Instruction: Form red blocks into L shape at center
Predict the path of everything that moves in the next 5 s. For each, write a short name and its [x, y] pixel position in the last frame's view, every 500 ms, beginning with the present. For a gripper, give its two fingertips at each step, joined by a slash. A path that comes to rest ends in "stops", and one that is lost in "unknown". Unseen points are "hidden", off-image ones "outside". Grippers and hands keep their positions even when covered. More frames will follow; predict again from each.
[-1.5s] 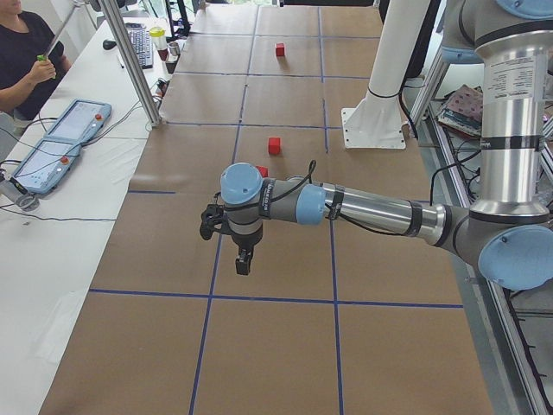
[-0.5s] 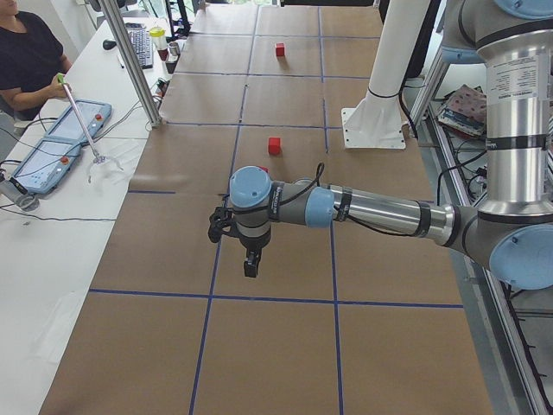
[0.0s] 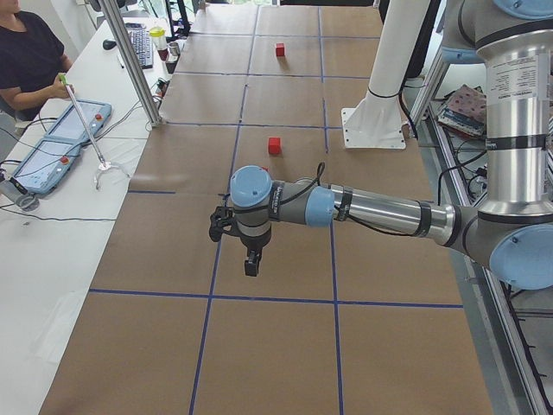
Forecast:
red block: [280, 50] [280, 50] [280, 50] [280, 50] [280, 50] [280, 50] [280, 51] [279, 53] [278, 55] [280, 67] [281, 84]
robot's right gripper: [284, 7]/[283, 1] [284, 7]/[282, 2] [281, 19]/[279, 13] [280, 34]/[277, 28] [279, 45]/[276, 36] [279, 48]/[276, 40] [281, 51]/[278, 42] [280, 52]/[277, 44] [275, 53]/[273, 49] [279, 69]/[277, 65] [280, 86]/[280, 81]

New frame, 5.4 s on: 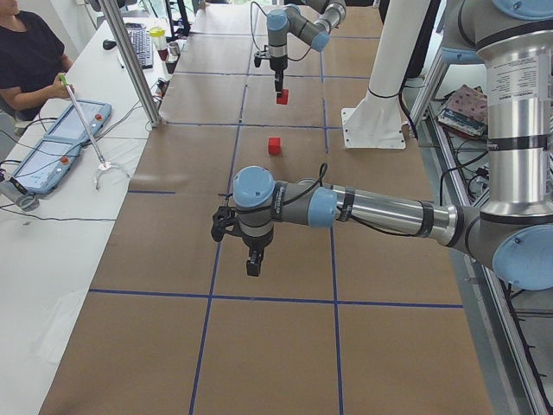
red block: [283, 97] [282, 109] [281, 118] [283, 123] [283, 123] [283, 123] [283, 123] hidden hidden hidden hidden
robot's left gripper: [256, 271]/[263, 242] [256, 271]/[263, 242] [256, 270]/[263, 242] [256, 270]/[263, 242] [256, 267]/[263, 239] [251, 239]/[259, 213] [254, 187]/[260, 166] [269, 157]/[271, 139] [273, 152]/[274, 136] [272, 153]/[272, 138] [273, 153]/[273, 141]
robot's right gripper: [278, 103]/[280, 96] [276, 117]/[278, 110] [279, 122]/[280, 116] [279, 123]/[280, 116] [277, 122]/[279, 111] [273, 93]/[275, 84] [274, 69]/[277, 61] [272, 61]/[276, 53] [272, 60]/[277, 52] stops

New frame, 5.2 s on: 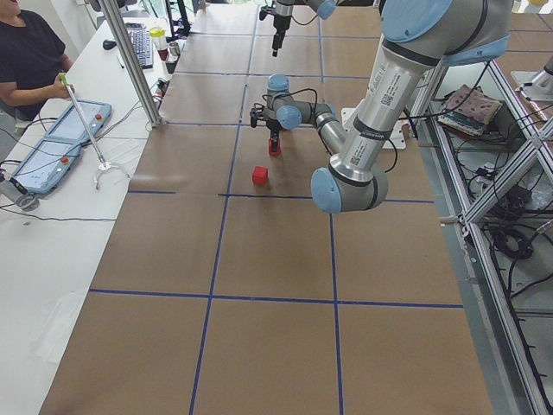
red block: [274, 147] [269, 135] [266, 127] [267, 123] [271, 122] [273, 122] [274, 123] [274, 123] [274, 123] [274, 123] hidden
robot's left gripper: [274, 152]/[274, 141] [271, 141]/[271, 132] [265, 131]/[265, 123] [268, 128]/[268, 120] [270, 126]/[271, 118] [273, 126]/[273, 118] [274, 126]/[274, 118] [274, 127]/[274, 119] [274, 128]/[274, 120] [274, 126]/[274, 113] [264, 121]/[265, 107]

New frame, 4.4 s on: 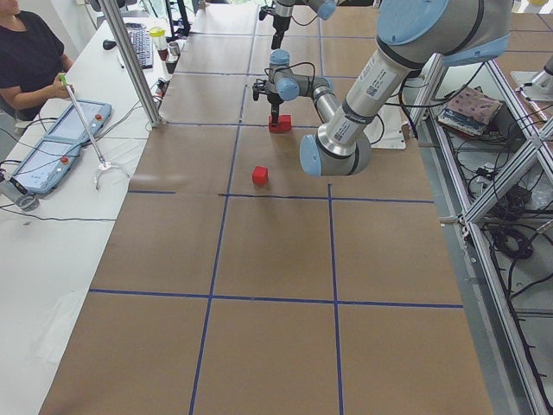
red block: [260, 176] [260, 176] [260, 176] [260, 176] [260, 176] [260, 176] [260, 175] [259, 172] [258, 170] [261, 154] [265, 141]
robot's left gripper: [274, 128]/[274, 115] [269, 119]/[269, 106] [251, 137]/[255, 123] [253, 163]/[259, 147] [254, 171]/[260, 155] [254, 176]/[259, 160] [254, 181]/[259, 165] [257, 182]/[263, 167] [259, 178]/[262, 168] [257, 161]/[256, 151] [270, 147]/[263, 139]

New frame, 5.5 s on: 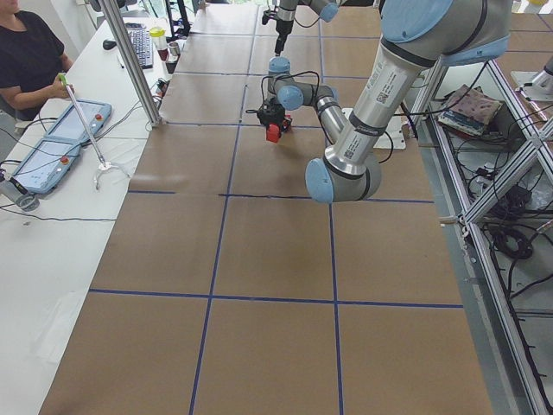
robot's left gripper: [280, 138]/[269, 135] [279, 133]/[267, 131] [280, 133]/[269, 133] [280, 132]/[269, 132] [280, 132]/[269, 131] [281, 132]/[270, 131] [281, 131]/[270, 130] [285, 129]/[266, 128] [284, 122]/[265, 121] [281, 119]/[261, 113] [275, 144]/[259, 131]
robot's right gripper: [277, 61]/[281, 52] [277, 61]/[281, 53] [277, 62]/[281, 53] [277, 62]/[281, 53] [277, 62]/[281, 53] [277, 62]/[281, 53] [277, 62]/[281, 53] [277, 62]/[281, 53] [277, 62]/[281, 53] [274, 54]/[278, 46] [265, 41]/[269, 33]

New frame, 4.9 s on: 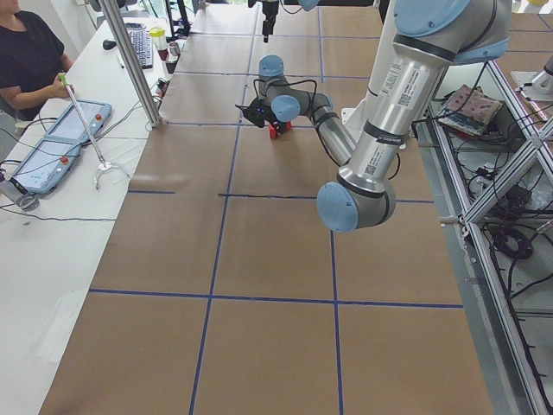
robot's left gripper: [277, 134]/[260, 122] [267, 171]/[255, 154] [243, 219]/[245, 196] [224, 261]/[233, 234] [229, 285]/[236, 256] [230, 281]/[239, 252] [231, 282]/[240, 253] [237, 284]/[246, 255] [240, 285]/[248, 256] stops
robot's right gripper: [267, 44]/[272, 37] [260, 33]/[264, 25] [265, 19]/[267, 12] [274, 11]/[275, 4] [283, 12]/[282, 5] [284, 12]/[283, 5] [283, 13]/[283, 6] [283, 12]/[282, 6] [282, 9]/[280, 2] stops

